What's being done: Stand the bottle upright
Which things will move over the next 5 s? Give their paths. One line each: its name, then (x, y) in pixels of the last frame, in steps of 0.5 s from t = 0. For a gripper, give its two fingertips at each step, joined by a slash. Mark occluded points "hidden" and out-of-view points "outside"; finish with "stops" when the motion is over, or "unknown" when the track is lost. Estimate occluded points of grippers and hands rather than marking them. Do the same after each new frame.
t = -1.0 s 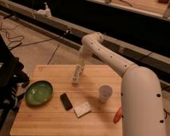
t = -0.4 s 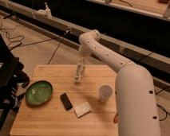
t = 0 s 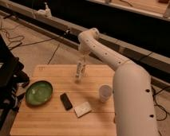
white labeled bottle: (80, 70) (82, 68) (82, 68) (81, 68) (82, 67) (84, 66) (86, 63) (85, 61) (86, 62) (87, 63) (87, 64)
robot's right gripper: (84, 58)/(83, 57) (85, 56)/(84, 56) (84, 55)/(83, 55) (84, 56)/(83, 55) (84, 55)/(83, 55) (88, 54)/(87, 54) (88, 51)/(87, 51) (88, 49)/(87, 49) (89, 51)/(88, 51) (92, 53)/(85, 53) (94, 54)/(80, 53)

